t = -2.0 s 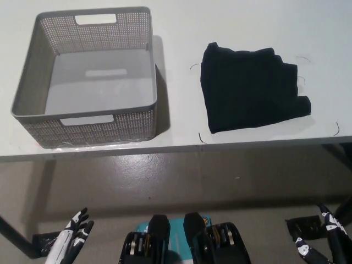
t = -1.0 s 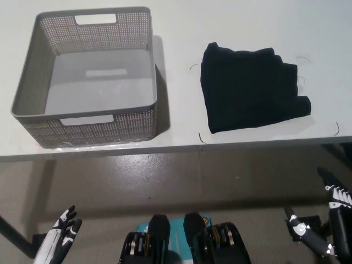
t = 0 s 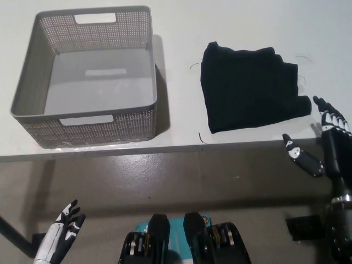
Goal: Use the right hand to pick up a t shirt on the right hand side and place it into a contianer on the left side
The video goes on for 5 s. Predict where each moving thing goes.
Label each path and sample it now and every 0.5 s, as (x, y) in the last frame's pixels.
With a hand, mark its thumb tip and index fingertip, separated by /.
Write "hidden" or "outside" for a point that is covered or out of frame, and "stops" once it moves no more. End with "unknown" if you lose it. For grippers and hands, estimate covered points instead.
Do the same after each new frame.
black folded t-shirt: (250, 88) (250, 88) (250, 88) (250, 88) (250, 88) (250, 88) (250, 88) (250, 88) (251, 86) (256, 81) (254, 63)
left robot hand: (84, 215)/(76, 201) (86, 215)/(79, 200) (88, 213)/(81, 198) (90, 214)/(83, 199) (92, 214)/(84, 199) (93, 213)/(86, 198) (92, 210)/(86, 194) (93, 209)/(87, 193) stops
right robot hand: (285, 135)/(315, 97) (263, 144)/(289, 104) (249, 144)/(272, 100) (245, 143)/(267, 98) (245, 134)/(265, 90) (245, 124)/(265, 80) (246, 130)/(267, 89) (247, 127)/(271, 86) (249, 119)/(266, 74) (263, 101)/(277, 74) (266, 73)/(277, 46)

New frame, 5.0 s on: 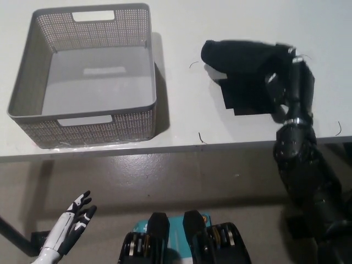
black folded t-shirt: (254, 63) (242, 11) (188, 8) (109, 17) (89, 40) (101, 66) stops
left robot hand: (95, 207)/(89, 192) (96, 208)/(90, 193) (103, 210)/(98, 196) (128, 216)/(122, 199) (146, 216)/(140, 198) (148, 215)/(142, 198) (143, 214)/(138, 198) (139, 216)/(132, 199) (126, 223)/(119, 210) (114, 226)/(108, 215) (108, 222)/(102, 209)
right robot hand: (266, 73)/(277, 46) (266, 15)/(276, 0) (207, 0)/(218, 0) (117, 0)/(130, 0) (84, 7)/(99, 0) (74, 26)/(107, 0) (122, 10)/(161, 0) (192, 21)/(231, 0) (262, 131)/(287, 82) (317, 216)/(340, 183) (325, 226)/(351, 207)

